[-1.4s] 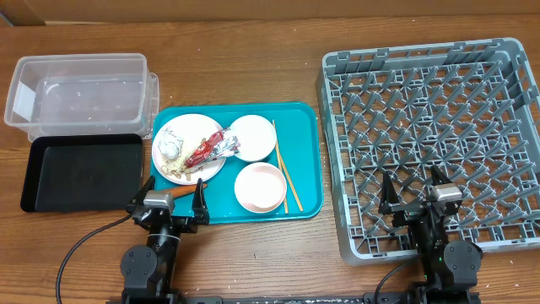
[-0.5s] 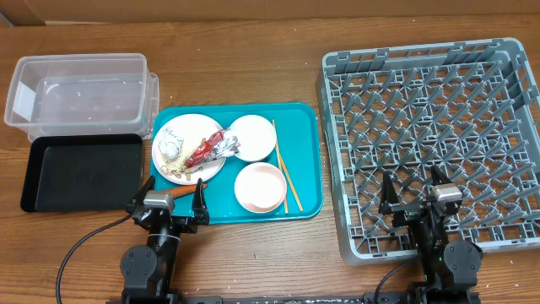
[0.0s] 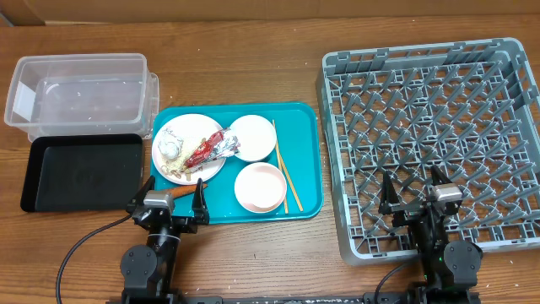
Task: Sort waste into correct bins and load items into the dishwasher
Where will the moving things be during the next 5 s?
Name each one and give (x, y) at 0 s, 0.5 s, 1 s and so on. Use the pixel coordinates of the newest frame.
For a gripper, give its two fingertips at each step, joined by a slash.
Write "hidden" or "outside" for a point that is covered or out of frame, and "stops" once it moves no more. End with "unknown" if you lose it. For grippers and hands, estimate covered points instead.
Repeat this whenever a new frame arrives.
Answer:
red and silver wrapper: (212, 149) (212, 149) (212, 149) (212, 149) (212, 149) (212, 149) (212, 149) (213, 112) (100, 51) (107, 101) hidden
robot's left gripper: (155, 178)/(199, 180) (155, 178)/(199, 180) (154, 179)/(198, 179) (144, 180)/(188, 176) (144, 157)/(190, 151) (171, 134)/(214, 136) (199, 152)/(221, 160) (197, 123)/(197, 123) (101, 80)/(104, 79) (96, 103)/(132, 90) (157, 130)/(192, 124)
robot's right gripper: (386, 173)/(431, 167) (386, 173)/(431, 167) (390, 171)/(433, 168) (409, 131)/(456, 136) (397, 103)/(441, 110) (394, 105)/(438, 112) (394, 108)/(438, 115) stops

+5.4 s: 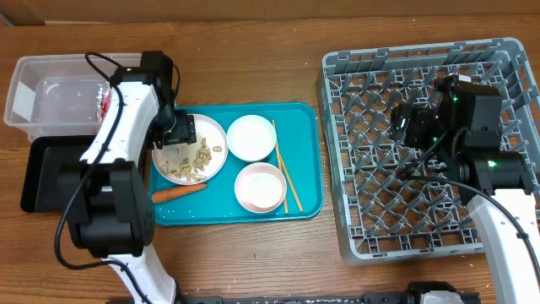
red and silver wrapper: (107, 101) (107, 101) hidden hidden hidden hidden (92, 85) stops
crumpled white napkin: (170, 145) hidden hidden hidden (99, 114) stops
white cup: (262, 189) (262, 189) (262, 189) (262, 189) (262, 189) (262, 189) (262, 189) (261, 177) (285, 130) (330, 91) (342, 95)
wooden chopstick: (280, 166) (280, 166) (280, 166) (280, 166) (280, 166) (280, 166) (280, 166) (289, 164) (302, 161) stops
robot's left gripper: (155, 148)/(189, 143) (172, 148)/(172, 148) (154, 105)/(154, 105) (89, 86)/(103, 81) (113, 108)/(136, 102) (219, 136)/(245, 141) (244, 179)/(268, 188) (253, 194)/(253, 194) (258, 119)/(258, 119) (328, 94)/(328, 94) (329, 95)/(329, 95)
robot's right gripper: (393, 114)/(437, 121) (393, 115)/(436, 122) (393, 116)/(436, 123) (393, 116)/(436, 123) (393, 116)/(436, 123) (393, 116)/(436, 123) (392, 119)/(436, 126) (392, 119)/(436, 126) (413, 111)/(458, 122) (366, 112)/(374, 104) (368, 120)/(364, 101)

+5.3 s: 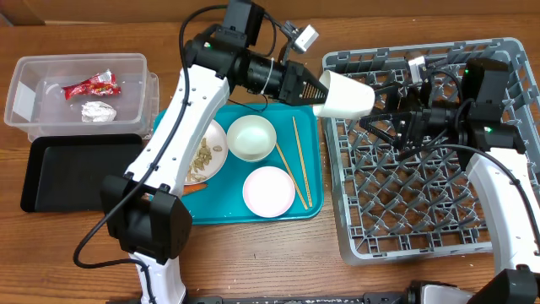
white cup: (344, 96) (350, 101) (354, 98) (395, 105) (465, 142) (501, 187) (498, 188) (495, 189) stops
robot's left gripper: (332, 97)/(332, 97) (342, 102)/(342, 102) (338, 100)/(343, 100) (234, 101)/(245, 102) (123, 119)/(140, 113) (122, 119)/(139, 113) (122, 119)/(139, 113) (112, 124)/(152, 108) (108, 136)/(157, 117) stops
robot's right gripper: (360, 123)/(355, 100) (359, 118)/(356, 99) (358, 115)/(356, 100) (391, 100)/(403, 105) (502, 157)/(525, 179) (502, 174)/(523, 197) (491, 177)/(511, 200) (485, 170)/(509, 199) (403, 87)/(434, 97) (284, 154)/(312, 145) (279, 183)/(292, 177)

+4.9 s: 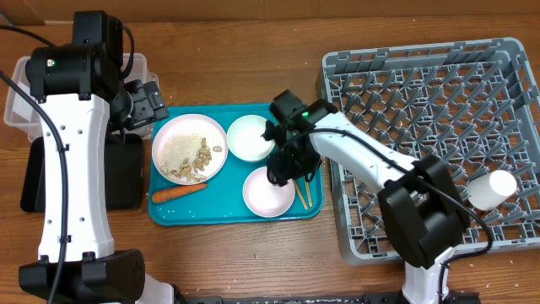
pink bowl: (268, 192) (275, 176) (379, 69) (525, 19) (511, 78) (458, 78) stops
white bowl: (251, 139) (251, 137) (250, 135) (250, 134) (250, 134) (250, 134) (250, 134) (250, 134) (250, 137) (249, 145) (270, 122)
robot's right gripper: (275, 183)/(294, 174) (297, 165)/(297, 165) (401, 61)/(402, 61) outside (509, 93)/(511, 94) (445, 104)/(462, 106) (399, 62)/(434, 67) (297, 94)/(325, 88) (256, 134)/(276, 126) (270, 134)/(270, 133) (298, 107)/(298, 107)

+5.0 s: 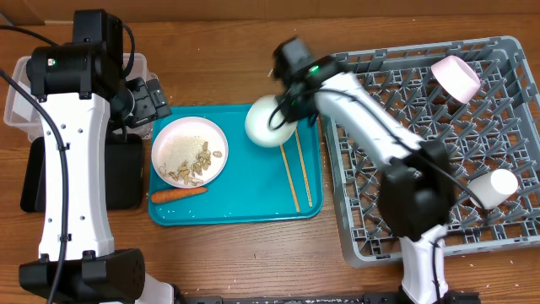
pink bowl: (456, 79) (456, 79) (456, 85) (451, 98) stops
white bowl: (270, 122) (439, 46) (433, 84) (427, 86) (436, 89) (414, 92) hidden hidden hidden (389, 108) (389, 108)
robot's left gripper: (112, 133)/(160, 114) (112, 128)/(160, 109) (113, 128)/(160, 109) (115, 128)/(162, 109) (115, 128)/(162, 109) (115, 128)/(162, 109) (115, 128)/(162, 108) (115, 128)/(163, 109) (182, 144)/(224, 134) (208, 163)/(243, 158) (214, 165)/(244, 161)
robot's right gripper: (298, 107)/(298, 107) (451, 70)/(451, 70) (442, 111)/(443, 111) (431, 105)/(431, 105) (450, 107)/(450, 107) (417, 112)/(421, 113) (365, 114)/(399, 121) (288, 108)/(321, 99) (337, 97)/(370, 101) (368, 98)/(401, 107) (368, 98)/(401, 107)

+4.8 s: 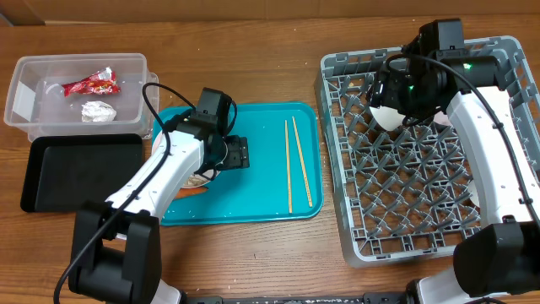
pink plate with food scraps: (190, 152) (192, 155) (192, 161) (186, 160) (181, 159) (177, 159) (172, 156) (165, 162) (136, 168) (111, 172) (99, 171)
orange carrot: (179, 194) (179, 195) (179, 201) (179, 204) stops
robot's left gripper: (214, 164)/(244, 160) (218, 168)/(245, 164) (229, 166)/(229, 165) (225, 164)/(225, 164) (217, 153)/(217, 153) (212, 155)/(212, 155) (208, 151)/(209, 151) (203, 156)/(203, 156) (172, 152)/(172, 152) (145, 148)/(145, 148) (118, 143)/(118, 143)

